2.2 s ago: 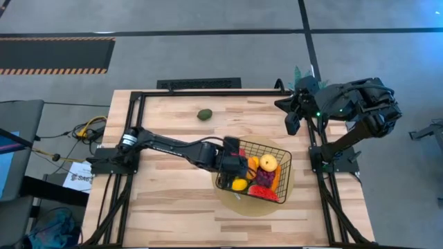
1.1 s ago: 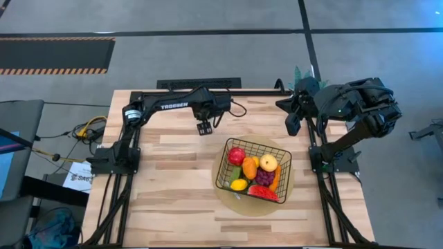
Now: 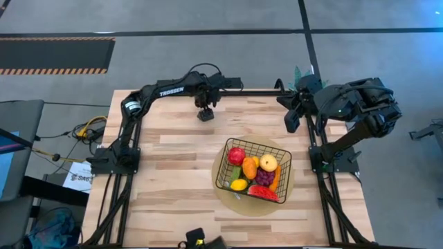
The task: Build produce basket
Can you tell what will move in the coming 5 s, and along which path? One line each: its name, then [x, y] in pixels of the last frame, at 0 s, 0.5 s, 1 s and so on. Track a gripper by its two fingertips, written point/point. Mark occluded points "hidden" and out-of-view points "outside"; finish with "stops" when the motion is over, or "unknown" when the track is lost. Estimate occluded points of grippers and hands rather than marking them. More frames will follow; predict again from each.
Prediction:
robot's left gripper: [203, 105]/[206, 115] [202, 108]/[205, 118] [204, 112]/[207, 122] [206, 115]/[207, 120] [198, 114]/[199, 118] [218, 107]/[219, 112] [229, 133]/[229, 138] [237, 156]/[237, 162] [239, 168]/[238, 174] [238, 165]/[237, 174] [239, 158]/[237, 171]
robot's right gripper: [276, 99]/[277, 99] [277, 102]/[277, 101] [277, 104]/[277, 103] [278, 104]/[278, 103] [278, 106]/[279, 105] [286, 104]/[286, 103] [296, 98]/[296, 97] [293, 99]/[293, 98] [290, 102]/[291, 101] stops

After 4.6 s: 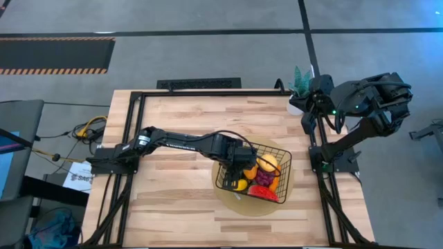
robot's left gripper: [238, 164]/[237, 175] [238, 157]/[236, 170] [222, 153]/[221, 166] [206, 128]/[207, 143] [157, 113]/[163, 126] [147, 118]/[150, 131] [148, 128]/[148, 140] [154, 137]/[152, 149] [158, 141]/[155, 154] [156, 125]/[158, 136] [156, 124]/[158, 132]
robot's right gripper: [290, 102]/[290, 101] [290, 102]/[290, 101] [294, 96]/[294, 96] [314, 90]/[314, 89] [338, 80]/[338, 80] [345, 82]/[345, 82] [369, 101]/[368, 100] [328, 134]/[327, 133] [316, 136]/[316, 135] [315, 137]/[313, 134] [314, 134]/[313, 132]

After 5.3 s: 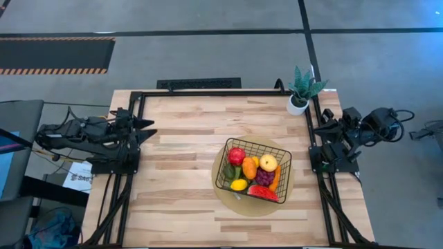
robot's left gripper: [155, 123]/[158, 131] [158, 128]/[160, 133] [158, 131]/[158, 133] [162, 141]/[162, 143] [163, 141]/[163, 144] [166, 142]/[165, 145] [167, 140]/[167, 143] [168, 140]/[168, 143] [173, 144]/[173, 147] stops
robot's right gripper: [314, 133]/[313, 131] [313, 130]/[313, 130] [310, 123]/[310, 122] [303, 144]/[302, 142] [300, 146]/[299, 144] [290, 147]/[290, 144] [283, 139]/[283, 137] [282, 131]/[282, 129] [281, 133]/[281, 130] [279, 135]/[279, 133] [276, 140]/[276, 137]

